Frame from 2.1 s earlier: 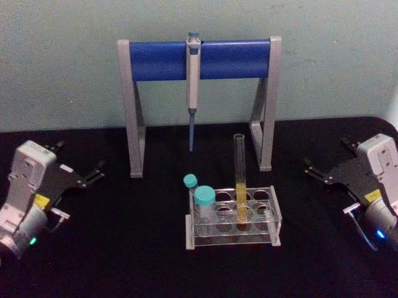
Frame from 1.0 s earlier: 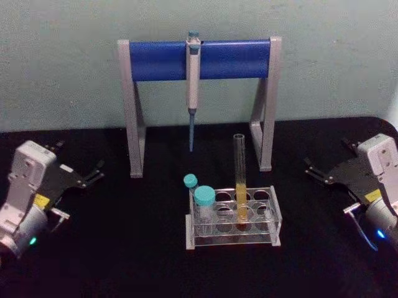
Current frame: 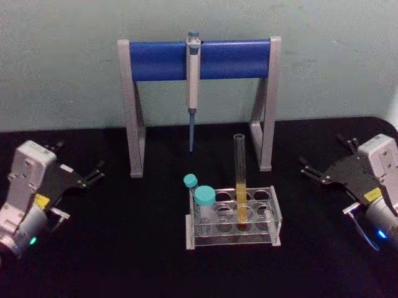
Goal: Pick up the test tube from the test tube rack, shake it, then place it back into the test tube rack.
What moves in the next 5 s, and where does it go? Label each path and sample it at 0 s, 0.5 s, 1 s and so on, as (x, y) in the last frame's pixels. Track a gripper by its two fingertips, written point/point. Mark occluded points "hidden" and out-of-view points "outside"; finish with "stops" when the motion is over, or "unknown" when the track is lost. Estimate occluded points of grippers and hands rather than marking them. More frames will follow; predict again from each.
robot's right gripper: (305, 157)/(340, 136) (288, 166)/(321, 138) (257, 164)/(288, 137) (241, 155)/(269, 133) (232, 158)/(259, 139) (228, 158)/(254, 140) (229, 159)/(254, 140) (228, 159)/(254, 140) (232, 155)/(249, 143) (239, 152)/(245, 147) (239, 152)/(245, 147)

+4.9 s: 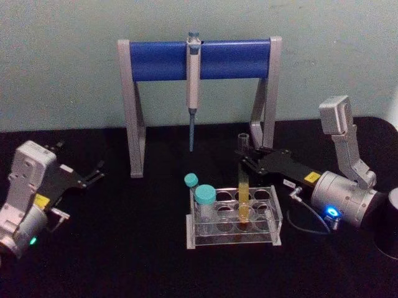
glass test tube with yellow liquid: (244, 179) (244, 175) (244, 159) (250, 131) (245, 127) (233, 143) (270, 145) (272, 134) (267, 135) (274, 150) (281, 166)
robot's right gripper: (239, 152)/(245, 147) (239, 149)/(245, 144) (243, 132)/(249, 127) (249, 108)/(256, 102) (243, 105)/(250, 98) (232, 120)/(237, 113) (271, 129)/(276, 122) (272, 111)/(279, 104) (242, 105)/(248, 99) (250, 124)/(255, 117) (274, 143)/(280, 135)

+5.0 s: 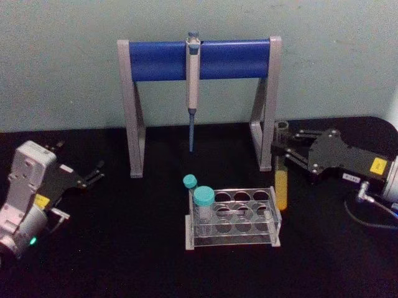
glass test tube with yellow liquid: (281, 166) (266, 156) (250, 147) (250, 143) (271, 148) (261, 133) (239, 138) (244, 144) (246, 155) (245, 162) (243, 168)
robot's right gripper: (274, 143)/(280, 135) (270, 118)/(277, 110) (249, 107)/(255, 101) (241, 125)/(246, 117) (268, 125)/(273, 118) (260, 109)/(266, 103) (238, 114)/(243, 107) (242, 120)/(247, 113) (243, 130)/(248, 123) (242, 138)/(247, 132) (239, 144)/(244, 138)

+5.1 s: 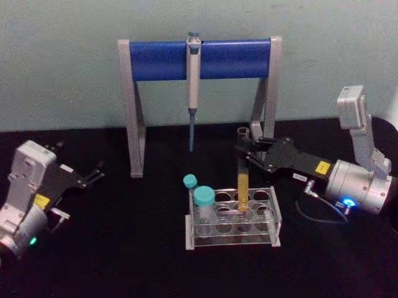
glass test tube with yellow liquid: (243, 169) (240, 174) (239, 178) (238, 180) stops
robot's right gripper: (238, 146)/(243, 140) (235, 151)/(240, 145) (234, 153)/(238, 147) (233, 156)/(237, 149) (232, 159)/(236, 152) (232, 161)/(236, 154) (232, 161)/(237, 155) (233, 161)/(237, 155) (227, 167)/(239, 150) (225, 171)/(243, 146) (238, 142)/(261, 117)

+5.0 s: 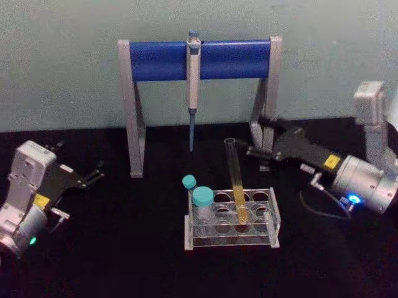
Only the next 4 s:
robot's right gripper: (238, 142)/(261, 117) (279, 126)/(313, 109) (289, 157)/(323, 145) stops

